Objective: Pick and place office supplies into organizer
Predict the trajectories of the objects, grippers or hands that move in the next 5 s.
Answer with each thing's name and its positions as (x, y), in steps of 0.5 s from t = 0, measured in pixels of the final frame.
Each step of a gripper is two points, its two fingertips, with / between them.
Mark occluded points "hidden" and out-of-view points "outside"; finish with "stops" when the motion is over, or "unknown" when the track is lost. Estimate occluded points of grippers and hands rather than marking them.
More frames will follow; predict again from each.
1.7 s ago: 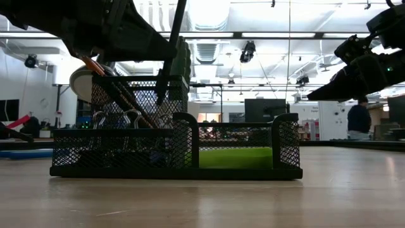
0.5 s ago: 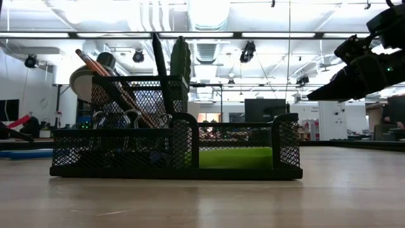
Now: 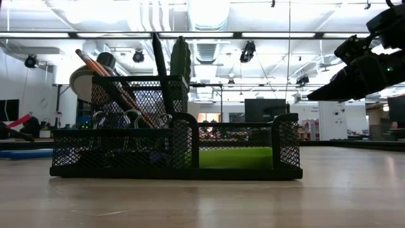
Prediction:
blue-handled scissors: (41, 154) (41, 154) (41, 154) (41, 154) (41, 154) (41, 154) (41, 154) (41, 154) (41, 154) (44, 151) (60, 123)
robot's left gripper: outside outside (182, 29)/(186, 23) (126, 66)/(133, 63) (56, 103)/(67, 105) (33, 130)/(44, 133) (26, 142)/(38, 145) (21, 156)/(34, 159) (25, 157)/(33, 159) (33, 150)/(37, 150) (41, 121)/(45, 122)

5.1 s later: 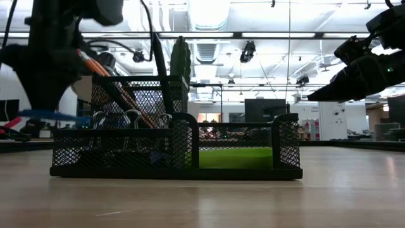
black pen: (166, 94) (166, 94) (166, 94) (166, 94) (166, 94) (166, 94) (153, 94) (152, 95) (151, 97) (146, 100) (135, 108)
blue-handled scissors: (63, 117) (68, 79) (67, 87) (58, 150) (73, 153) stops
black mesh desk organizer: (174, 136) (174, 136) (174, 136) (174, 136) (174, 136) (174, 136) (159, 130) (156, 132) (154, 135) (148, 135) (135, 135)
robot's left gripper: (44, 115)/(48, 115) (57, 77)/(60, 77) (66, 61)/(67, 61) (77, 58)/(77, 58) (80, 70)/(80, 70) (41, 103)/(56, 107) (45, 122)/(61, 125) (50, 95)/(66, 96) (77, 101)/(93, 100) (58, 131)/(76, 129) (78, 124)/(95, 119)

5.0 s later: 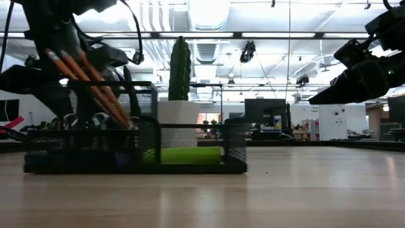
black pen: (135, 108) (160, 111) (156, 111) (151, 111) (147, 111) (146, 113) (146, 114) (142, 111) (142, 112) (164, 114) (192, 113)
black mesh desk organizer: (135, 135) (182, 136) (182, 136) (177, 126) (174, 123) (176, 132) (177, 135) (172, 128) (172, 129) (202, 135) (244, 136)
robot's left gripper: (78, 124)/(95, 119) (109, 126)/(125, 118) (95, 99)/(110, 90) (50, 133)/(68, 131) (70, 112)/(87, 107) (44, 105)/(62, 103) (61, 105)/(57, 103) (64, 126)/(47, 130) (76, 120)/(62, 123) (119, 111)/(108, 110) (124, 87)/(117, 86)

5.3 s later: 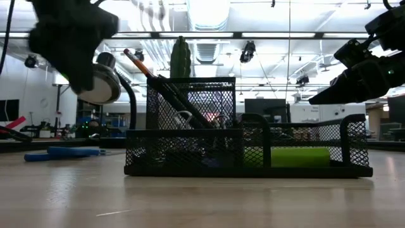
blue-handled scissors: (73, 153) (73, 153) (73, 153) (73, 153) (73, 154) (73, 154) (76, 143) (82, 124) (101, 98) (139, 60) (194, 25)
robot's left gripper: (84, 88)/(92, 86) (48, 121)/(66, 120) (51, 135)/(68, 135) (50, 145)/(68, 146) (58, 147)/(76, 147) (51, 159)/(68, 159) (46, 163)/(48, 164) (44, 141)/(46, 140) (85, 103)/(87, 102) (126, 66)/(127, 65) (174, 38)/(175, 38)

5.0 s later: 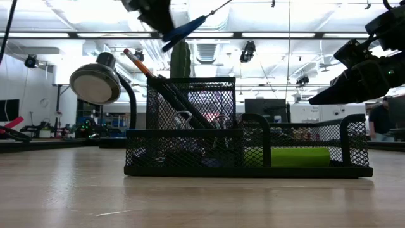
blue-handled scissors: (194, 25) (212, 15) (203, 2) (203, 11) (201, 23) (191, 31) (181, 56) (186, 64) (190, 64) (189, 65) (188, 61)
robot's left gripper: (174, 38)/(175, 38) (187, 23)/(187, 23) outside outside (184, 3)/(183, 5) (181, 1)/(180, 3) (171, 35)/(169, 37) (177, 34)/(176, 36) (183, 34)/(181, 36) (184, 35)/(179, 40) (183, 30)/(179, 36)

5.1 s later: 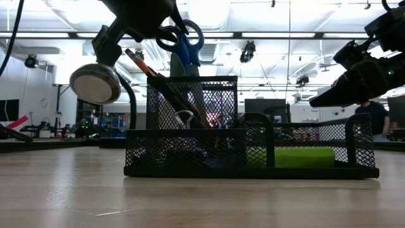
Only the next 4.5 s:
black pen: (187, 111) (187, 111) (187, 111) (190, 109) (194, 107) stops
blue-handled scissors: (187, 60) (185, 66) (187, 65) (191, 63) (198, 62) (203, 59) (205, 56) (207, 54) (218, 58) (237, 71)
black mesh desk organizer: (247, 136) (247, 136) (247, 136) (256, 136) (272, 136) (278, 136) stops
robot's left gripper: (183, 30)/(179, 36) (186, 27)/(176, 39) (188, 24)/(175, 40) (193, 14)/(183, 32) (197, 11)/(188, 30) (201, 4)/(194, 24) (200, 0)/(192, 20) outside/(195, 12) outside/(202, 15) (206, 1)/(201, 19)

